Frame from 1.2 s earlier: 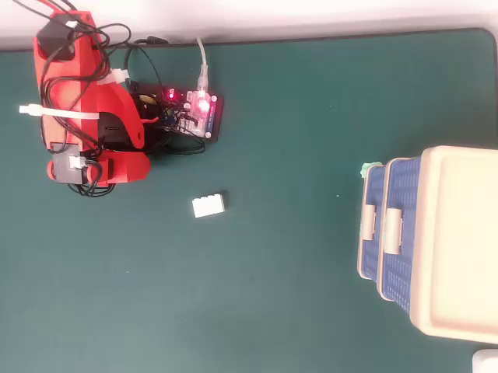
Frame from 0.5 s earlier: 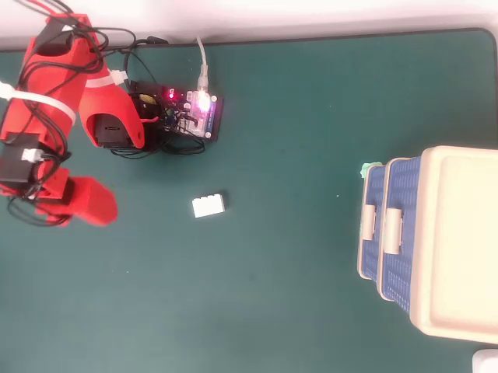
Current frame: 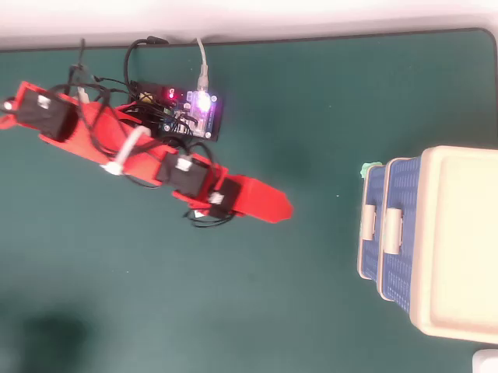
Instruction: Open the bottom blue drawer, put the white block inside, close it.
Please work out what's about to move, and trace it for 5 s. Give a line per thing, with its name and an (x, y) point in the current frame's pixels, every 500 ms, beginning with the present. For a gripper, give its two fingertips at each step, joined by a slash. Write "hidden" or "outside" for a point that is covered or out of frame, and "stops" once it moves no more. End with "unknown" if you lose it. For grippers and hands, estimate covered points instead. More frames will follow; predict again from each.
blue drawer with cream handle: (421, 230) (421, 230) (421, 230) (414, 229) (405, 228) (382, 224) (360, 221) (342, 218) stops
gripper: (274, 211)/(295, 213) (342, 226)/(351, 223) (373, 218)/(379, 213) (379, 218)/(383, 217) (361, 217)/(364, 217) (292, 200)/(297, 202) (210, 201)/(218, 222) (197, 198)/(201, 224) (201, 202)/(204, 226) (211, 208)/(214, 231) (207, 211)/(210, 223)

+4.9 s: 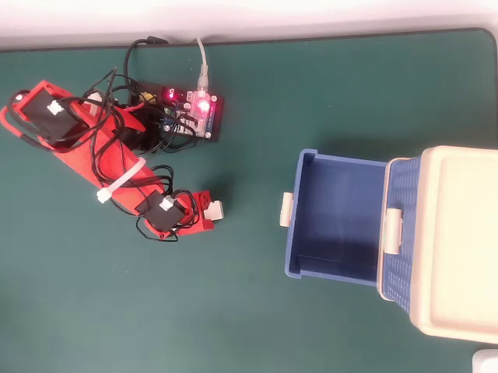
white block: (208, 211) (209, 221) (304, 218) (309, 211) (312, 210) (332, 213) (365, 217) hidden hidden hidden hidden
blue drawer with cream handle: (342, 218) (342, 218) (342, 218) (342, 218) (342, 218) (361, 221) (393, 226) (408, 228) (419, 230) stops
gripper: (209, 213)/(212, 225) (220, 223)/(228, 236) (314, 238)/(330, 241) (321, 222)/(338, 221) (271, 203)/(301, 204) (261, 230)/(288, 229) (313, 222)/(340, 219) (363, 231)/(390, 226) (192, 270)/(217, 279) (88, 229)/(115, 236) (112, 171)/(137, 172)

